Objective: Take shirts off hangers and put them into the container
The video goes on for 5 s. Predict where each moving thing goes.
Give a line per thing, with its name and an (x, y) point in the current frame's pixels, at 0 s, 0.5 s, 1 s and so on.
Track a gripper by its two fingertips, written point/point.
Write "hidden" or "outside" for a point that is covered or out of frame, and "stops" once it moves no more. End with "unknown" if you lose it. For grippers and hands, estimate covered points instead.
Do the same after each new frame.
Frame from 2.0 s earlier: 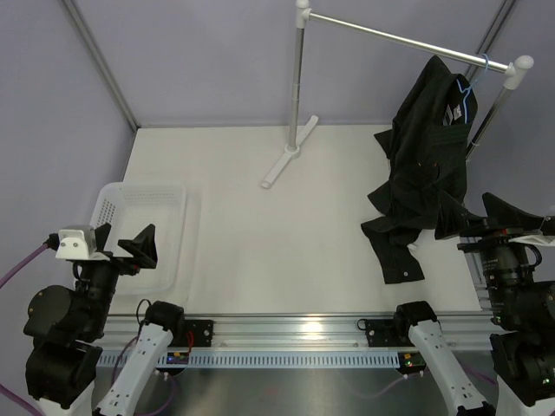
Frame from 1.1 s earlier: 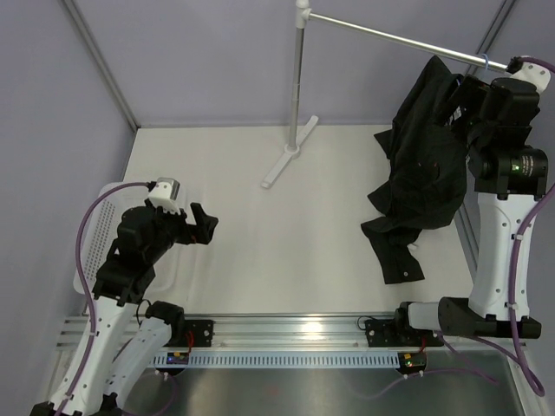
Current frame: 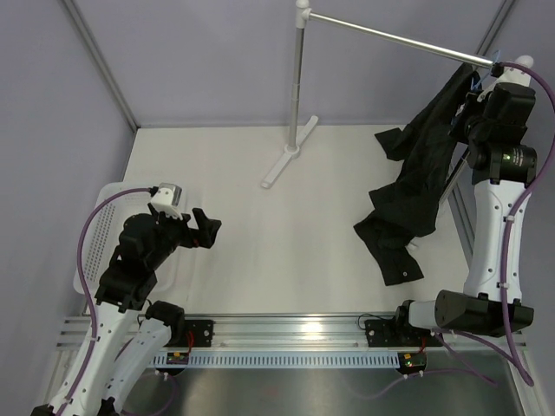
black shirt: (416, 177) (411, 175) (373, 190) (354, 212) (353, 219) (352, 219) (352, 218) (353, 217) (353, 217) (349, 216) (342, 215)
blue wire hanger: (468, 102) (446, 101) (369, 134) (318, 173) (306, 185) (305, 186) (304, 184) (305, 180) (304, 177) (296, 178) (282, 182)
robot's left gripper: (191, 216)/(220, 221) (191, 216)/(220, 221) (195, 208)/(223, 213) (252, 181)/(279, 198) (288, 168)/(314, 182) (302, 165)/(312, 169) (300, 158)/(301, 158) (298, 150)/(299, 150) (297, 148)/(298, 148) (293, 145)/(294, 145) (258, 151)/(259, 151)
robot's right gripper: (458, 121)/(460, 121) (449, 116)/(451, 116) (374, 151)/(376, 150) (325, 195)/(326, 194) (311, 206)/(312, 205) (310, 208)/(311, 207) (313, 207)/(320, 200) (333, 198)/(356, 188) (319, 208)/(337, 207) (320, 197)/(321, 197) (349, 194)/(349, 194)

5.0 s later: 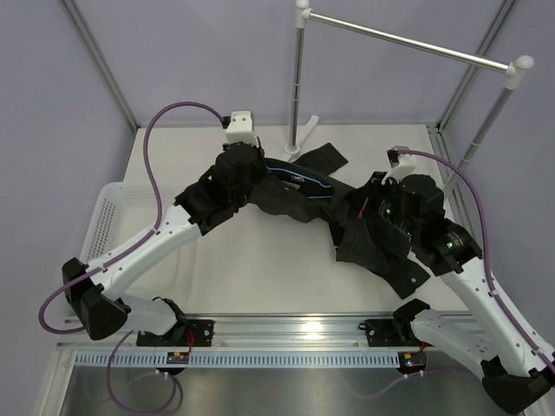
black shirt: (343, 215) (330, 219) (326, 218) (323, 221) (319, 224) (315, 228) (312, 231) (308, 235) (308, 236) (305, 236) (302, 245)
blue wire hanger: (283, 182) (275, 190) (273, 192) (272, 194) (272, 196) (271, 200) (276, 205) (279, 210) (280, 211) (278, 201) (277, 196)
robot's left gripper: (260, 151)/(260, 151) (246, 162)/(247, 162) (245, 169)/(246, 169) (247, 170)/(248, 170) (243, 169)/(244, 169) (243, 175)/(244, 175) (251, 185)/(252, 185) (254, 189)/(255, 190) (257, 190)/(258, 190) (254, 178)/(254, 179) (258, 171)/(259, 171)
robot's right gripper: (348, 194)/(348, 194) (360, 196)/(360, 196) (356, 190)/(356, 190) (353, 184)/(353, 184) (360, 197)/(360, 197) (358, 211)/(358, 211) (363, 206)/(363, 206) (352, 219)/(352, 219) (353, 213)/(353, 213) (342, 225)/(342, 225) (353, 219)/(377, 214)

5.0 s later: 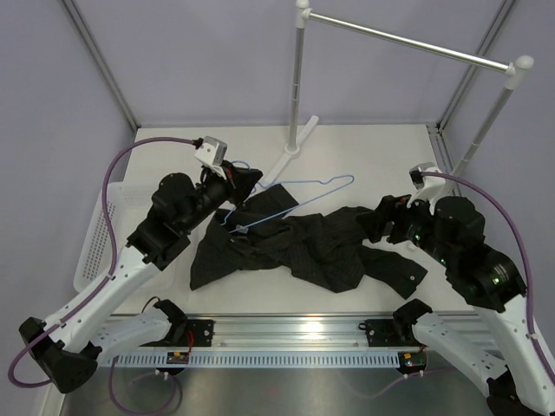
blue wire hanger: (277, 196) (283, 214) (285, 215) (296, 208) (330, 182) (393, 133) (428, 106) (424, 109) (423, 104) (422, 107) (421, 109)
robot's left gripper: (261, 172)/(261, 172) (282, 184)/(283, 185) (286, 183)/(286, 183) (278, 172)/(295, 191) (233, 180)/(261, 195) (203, 214)/(234, 222) (200, 215)/(231, 222) (200, 216)/(231, 223) (206, 219)/(237, 224) (256, 229)/(286, 233) (265, 245)/(286, 247)
robot's right gripper: (357, 216)/(382, 210) (326, 212)/(344, 199) (322, 214)/(323, 212) (323, 217)/(323, 217) (344, 202)/(344, 202) (411, 146)/(411, 146) (428, 127)/(428, 127) (421, 132)/(421, 132) (409, 141)/(443, 147) (406, 183)/(440, 188) (396, 206)/(428, 208)

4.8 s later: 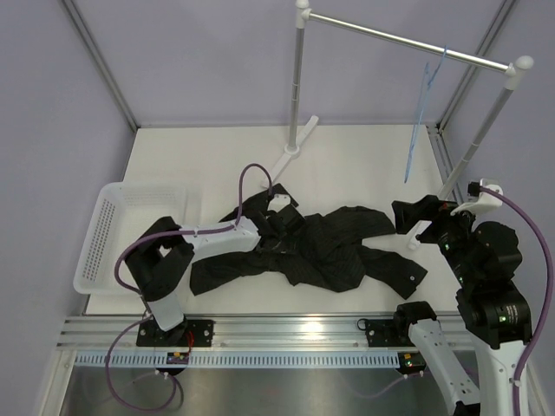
black shirt: (301, 246) (301, 243) (272, 191) (117, 153) (126, 186) (140, 221) (146, 237) stops
robot's left gripper: (261, 244)/(289, 247) (275, 243)/(277, 243) (236, 156)/(239, 155) (86, 117)/(90, 115) (37, 139)/(41, 136) (104, 198)/(107, 197) (124, 234)/(147, 217) (166, 186)/(200, 178) (196, 199)/(220, 214) (189, 204)/(206, 223) (189, 201)/(202, 219)
robot's right gripper: (396, 201)/(428, 204) (395, 209)/(426, 210) (395, 211)/(426, 211) (391, 212)/(422, 211) (384, 213)/(414, 211) (383, 215)/(413, 212) (384, 219)/(414, 214) (384, 219)/(413, 215) (385, 223)/(415, 217) (384, 226)/(414, 219) (383, 227)/(412, 220)

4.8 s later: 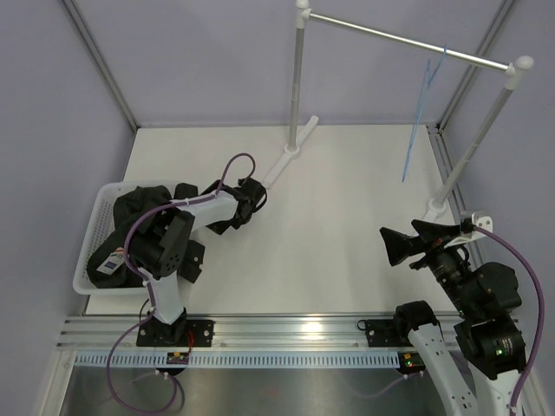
robot's left gripper: (189, 204)/(203, 222) (191, 200)/(201, 215) (195, 207)/(196, 208) (188, 197)/(188, 197) (123, 197)/(123, 197) (133, 236)/(145, 236) (137, 205)/(171, 205) (193, 220)/(220, 235) (189, 232)/(211, 247) (185, 239)/(205, 253) (192, 247)/(196, 249)

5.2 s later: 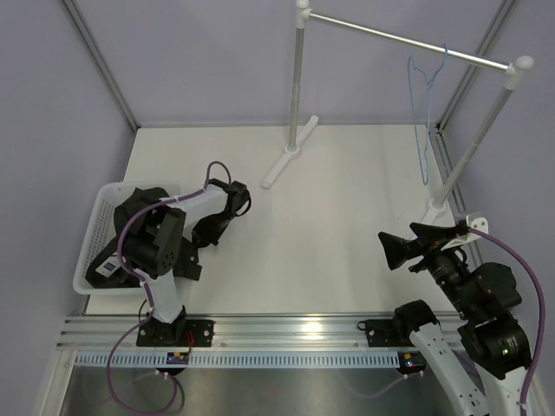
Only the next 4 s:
robot's left gripper: (194, 247)/(194, 247) (187, 214)/(187, 214) (131, 220)/(131, 220) (120, 238)/(124, 237) (102, 237)/(130, 217) (95, 220)/(126, 196) (115, 229)/(154, 223) (107, 250)/(147, 245) (111, 253)/(151, 248)
robot's right gripper: (381, 232)/(411, 222) (381, 232)/(411, 222) (381, 232)/(410, 223) (383, 234)/(413, 224) (384, 235)/(413, 225) (388, 231)/(419, 221) (409, 231)/(444, 223) (423, 247)/(459, 240) (424, 248)/(461, 242)

